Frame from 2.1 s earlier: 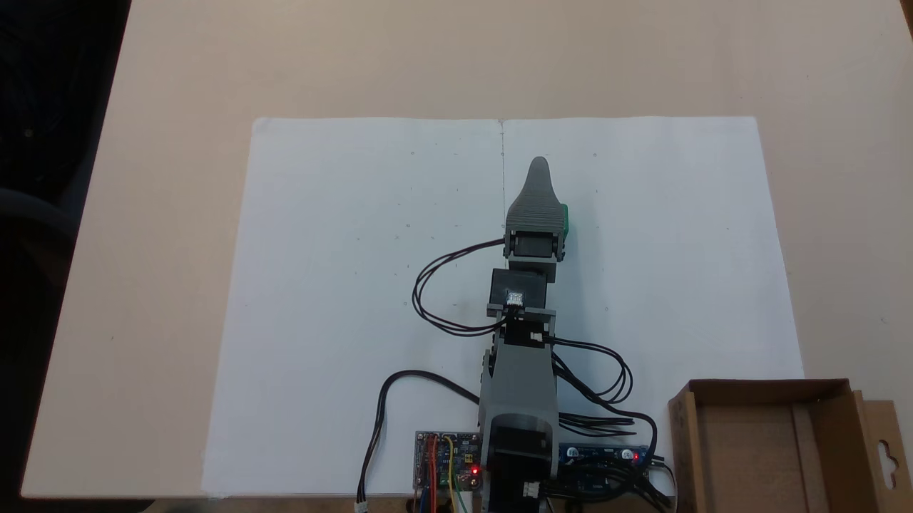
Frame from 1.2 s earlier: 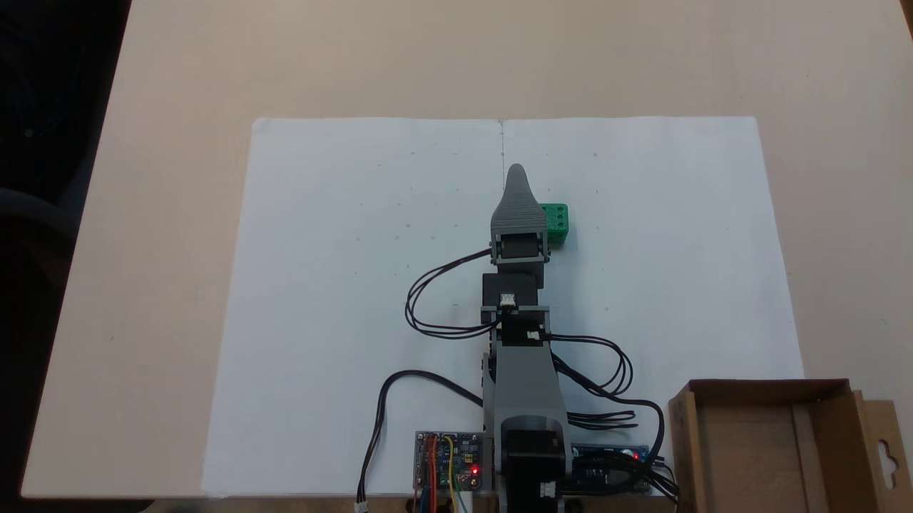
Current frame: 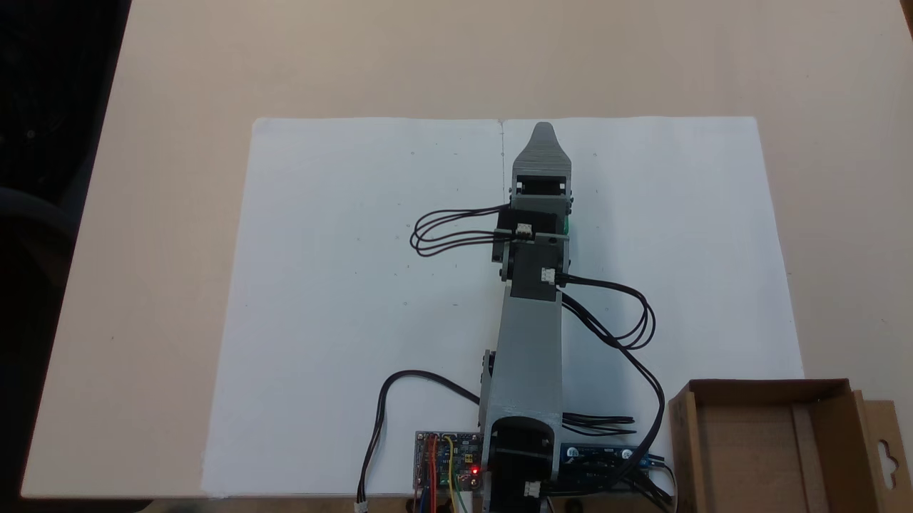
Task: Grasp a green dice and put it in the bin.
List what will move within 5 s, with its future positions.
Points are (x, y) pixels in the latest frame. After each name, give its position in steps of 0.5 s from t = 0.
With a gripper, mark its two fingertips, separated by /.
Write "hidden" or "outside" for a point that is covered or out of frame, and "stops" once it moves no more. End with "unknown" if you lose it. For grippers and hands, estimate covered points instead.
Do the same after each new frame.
gripper: (542, 111)/(538, 157) (525, 169)/(524, 220) (532, 155)/(532, 204) (544, 165)/(544, 210) (558, 174)/(556, 217) (557, 176)/(555, 219) (550, 184)/(549, 226) (551, 191)/(550, 231) (554, 192)/(552, 229) (555, 210)/(554, 232) (576, 192)/(573, 214)

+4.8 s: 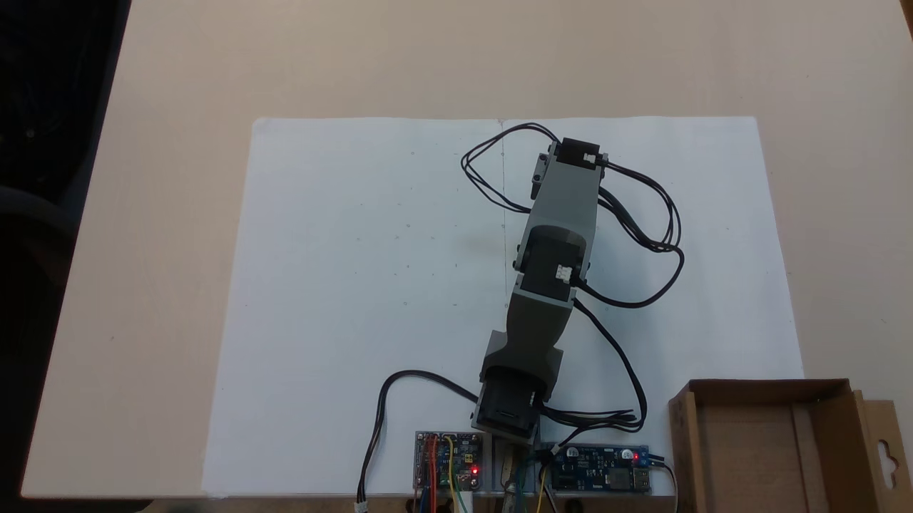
gripper: (557, 210)/(556, 231) (616, 149)/(610, 173) (759, 166)/(741, 191) (873, 326)/(840, 339) (867, 421)/(831, 425) (872, 403)/(811, 411) (896, 282)/(837, 307) (714, 50)/(683, 105) (544, 89)/(538, 140) (528, 146)/(524, 188) (520, 174)/(517, 208)

